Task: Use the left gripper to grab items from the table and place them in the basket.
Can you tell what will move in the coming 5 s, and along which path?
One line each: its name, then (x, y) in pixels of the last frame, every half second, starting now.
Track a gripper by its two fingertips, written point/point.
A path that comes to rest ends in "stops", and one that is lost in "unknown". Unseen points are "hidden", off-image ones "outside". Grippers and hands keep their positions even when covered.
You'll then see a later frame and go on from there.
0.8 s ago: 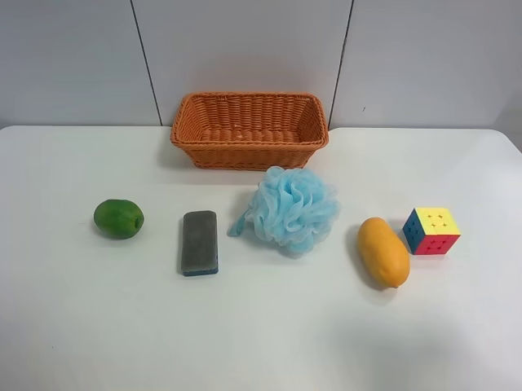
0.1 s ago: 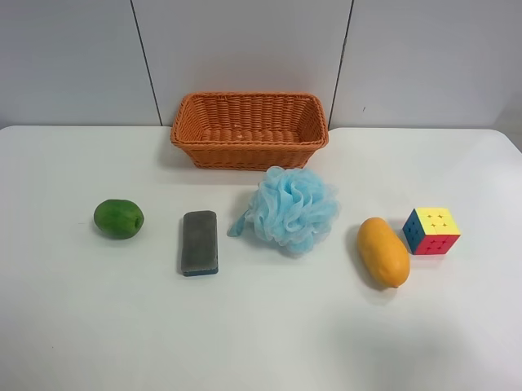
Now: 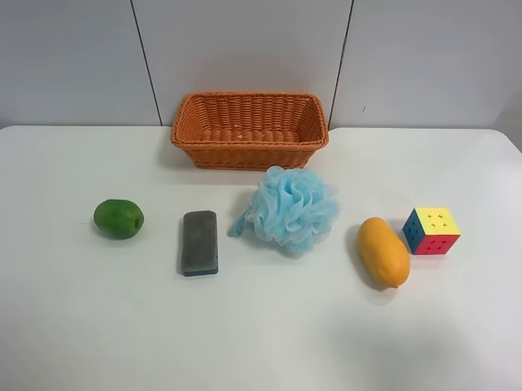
grey and blue board eraser: (200, 243) (200, 243) (200, 243) (200, 243) (200, 243) (200, 243) (202, 242) (203, 241) (195, 219) (185, 165) (227, 114)
black robot gripper: outside outside (0, 157)/(62, 157) (59, 192)/(124, 190) (119, 226)/(185, 222) (168, 253)/(234, 247) (174, 251)/(230, 246) (180, 249)/(227, 245) (174, 226)/(216, 223) (162, 171)/(208, 169) (208, 115)/(248, 116)

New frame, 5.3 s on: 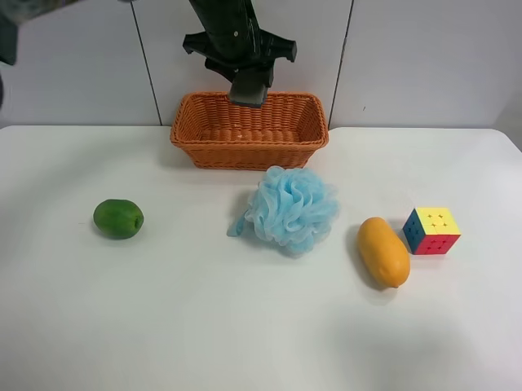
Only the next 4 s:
grey and blue board eraser: (250, 86) (257, 103) (255, 123) (255, 135) stops
black robot gripper: (233, 83)/(270, 86) (241, 98)/(273, 103) (229, 108)/(272, 113) (198, 80)/(258, 90) (137, 59)/(208, 76) (34, 151)/(103, 162) outside outside outside

